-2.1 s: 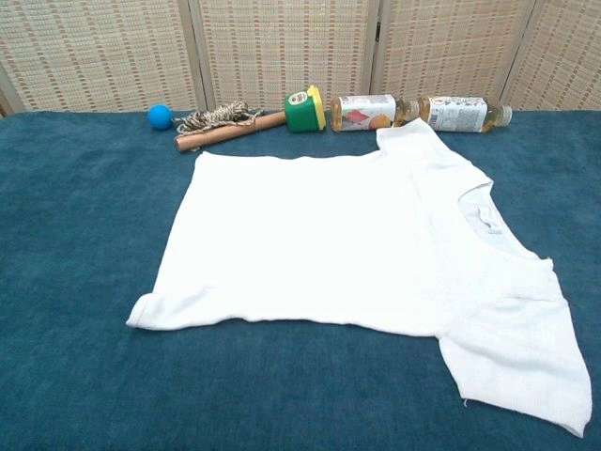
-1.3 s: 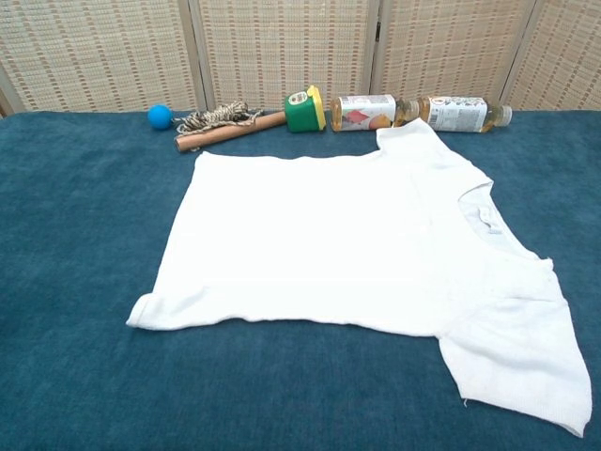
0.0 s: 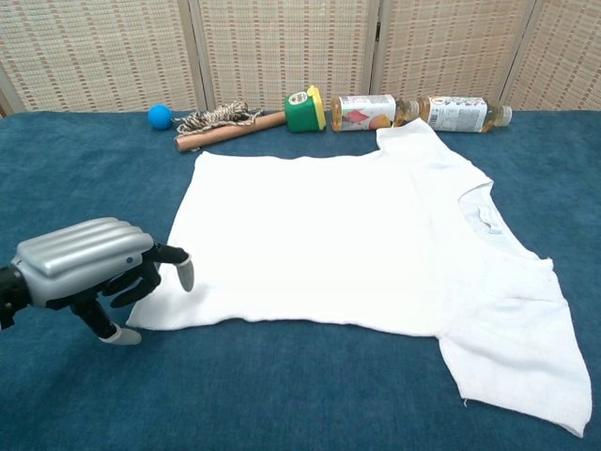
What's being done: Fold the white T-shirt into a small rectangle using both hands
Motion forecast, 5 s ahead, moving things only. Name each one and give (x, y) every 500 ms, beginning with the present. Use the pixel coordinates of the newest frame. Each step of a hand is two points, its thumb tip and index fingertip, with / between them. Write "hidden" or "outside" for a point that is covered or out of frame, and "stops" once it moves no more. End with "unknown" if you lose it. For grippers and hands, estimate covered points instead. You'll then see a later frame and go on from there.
white T-shirt: (368, 260) (368, 260) (368, 260) (370, 259) (370, 258) (370, 258) (370, 258) (369, 257) (369, 257) (364, 253) (341, 247)
left robot hand: (139, 338)/(188, 288) (154, 324)/(196, 279) (167, 309)/(193, 288) (174, 294)/(186, 291) (173, 291)/(182, 291) (170, 291)/(178, 290) (170, 290)/(177, 289) (167, 289)/(176, 288) (166, 293)/(175, 291) (141, 271)/(149, 268) (88, 244)/(97, 240)
right robot hand: outside outside outside outside outside (595, 354)/(559, 306) (585, 355)/(550, 312) (561, 335)/(537, 314) (568, 340)/(561, 333) (559, 324)/(550, 315) (545, 302)/(537, 292)

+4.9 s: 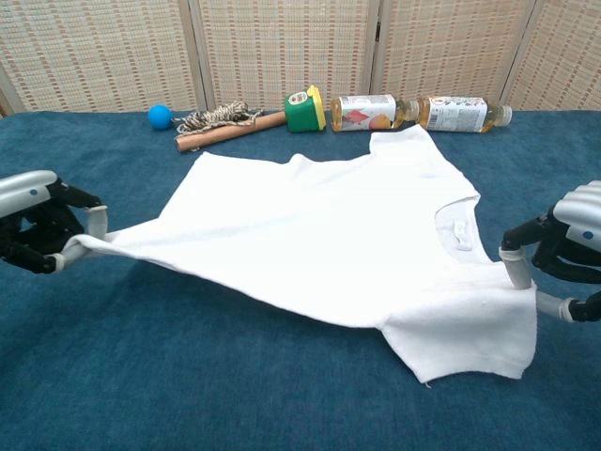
white T-shirt: (346, 242) (325, 268) (316, 307) (314, 296) (317, 290) (313, 284) (303, 277) (294, 273) (288, 271) stops
left robot hand: (88, 244)/(97, 240) outside outside (18, 293)/(20, 284) (96, 249)/(105, 247) (132, 232)/(140, 229) (135, 231)/(143, 227) (126, 229)/(136, 224) (108, 235)/(133, 200) (90, 233)/(118, 162) (83, 216)/(105, 141)
right robot hand: (532, 296)/(523, 287) (599, 324)/(593, 316) outside outside (592, 276)/(592, 267) (548, 250)/(546, 241) (524, 241)/(521, 233) (508, 234)/(505, 227) (485, 227)/(481, 219) (471, 217)/(468, 210) (461, 198)/(457, 190)

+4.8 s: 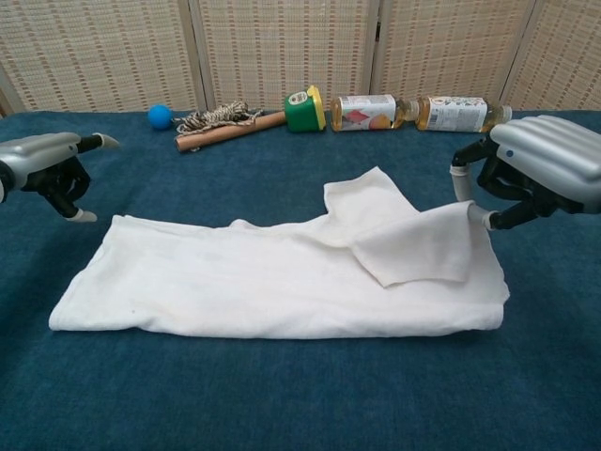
left robot hand: (95, 218)/(117, 145) (65, 213)/(86, 135) (46, 214)/(67, 133) (40, 216)/(60, 136) (34, 218)/(54, 137) (31, 219)/(51, 139) (27, 217)/(46, 137) (29, 215)/(48, 134) (25, 219)/(44, 138) (21, 222)/(39, 141) (12, 218)/(29, 136)
right robot hand: (469, 210)/(465, 201) (450, 181)/(444, 174) (441, 184)/(437, 177) (436, 188)/(433, 181) (431, 189)/(428, 182) (436, 194)/(434, 187) (429, 195)/(411, 119) (449, 210)/(413, 142) (439, 229)/(417, 194) (428, 240)/(423, 232) (409, 182)/(405, 175)

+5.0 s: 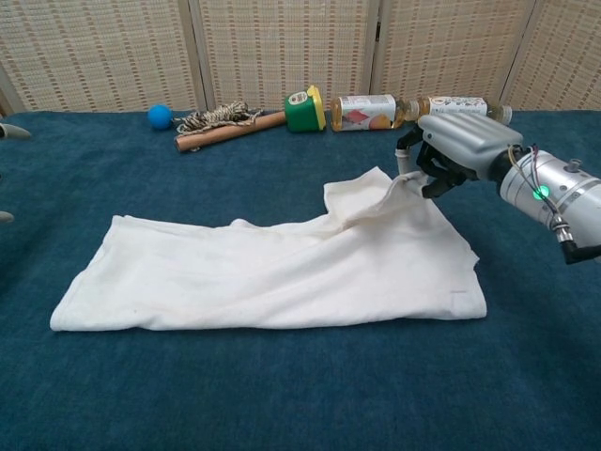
left robot hand: (12, 218)/(29, 136) (5, 221)/(24, 138) (2, 226)/(21, 142) (0, 228)/(18, 145) (0, 225)/(20, 140) (15, 230)/(56, 158) (48, 237)/(88, 176) (90, 236)/(120, 190) (110, 238)/(132, 207) (119, 232)/(139, 215) (120, 226)/(143, 214)
right robot hand: (409, 182)/(405, 175) (399, 167)/(395, 160) (390, 158)/(387, 150) (392, 159)/(390, 151) (390, 151)/(375, 102) (429, 124)/(403, 57) (518, 128)/(487, 64) (564, 143)/(531, 82) (578, 147)/(544, 88) (586, 148)/(554, 88) (591, 150)/(561, 91)

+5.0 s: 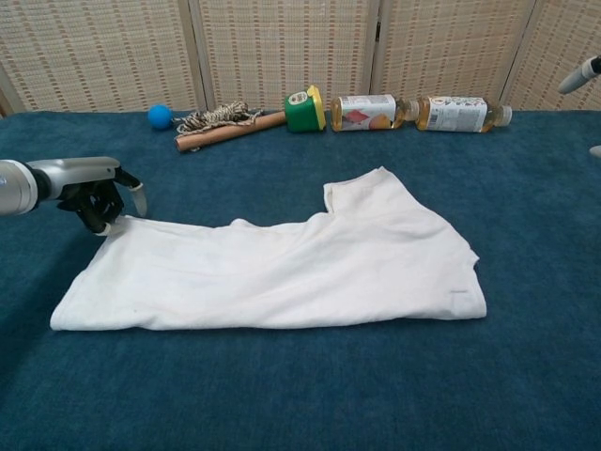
left robot hand: (120, 226)/(143, 214) (132, 230)/(142, 224) (128, 216)/(133, 212) (121, 213)/(126, 210) (106, 219)/(131, 161) (58, 195)/(84, 123) (25, 200)/(53, 119) (4, 204)/(26, 123) (0, 203)/(15, 121) (0, 201)/(14, 117) (0, 199)/(7, 114)
right robot hand: (591, 150)/(561, 91) (594, 156)/(564, 97) (599, 152)/(572, 93) (599, 148)/(581, 87) (578, 150)/(550, 98) (490, 164)/(463, 122) (430, 180)/(410, 148) (394, 191)/(378, 165) (381, 195)/(369, 173) (382, 191)/(376, 177) (377, 182)/(373, 169)

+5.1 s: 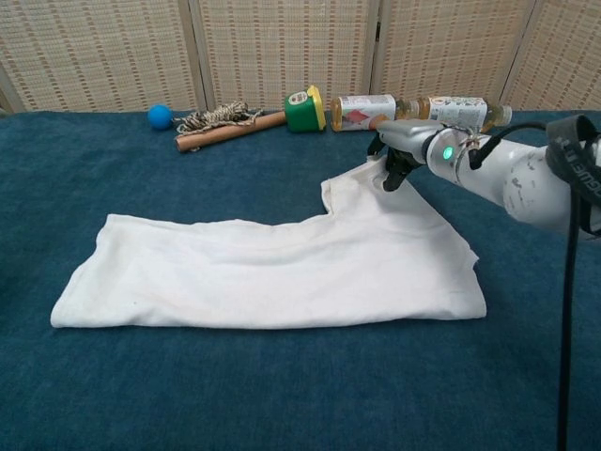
left robot hand: (0, 198)/(6, 114) (0, 201)/(10, 118) (0, 203)/(13, 120) (0, 202)/(14, 117) (0, 217)/(50, 134) (50, 245)/(98, 203) (72, 261)/(119, 227) (85, 272)/(134, 244) (92, 272)/(140, 246) (91, 275)/(110, 262) (101, 270)/(111, 264)
right robot hand: (376, 179)/(372, 167) (403, 204)/(397, 193) (427, 230)/(410, 211) (448, 259)/(394, 196) (490, 182)/(433, 105) (565, 167)/(504, 79) (579, 174)/(518, 84) (587, 178)/(526, 87) (595, 176)/(536, 84) (590, 180)/(531, 87) (596, 180)/(538, 87)

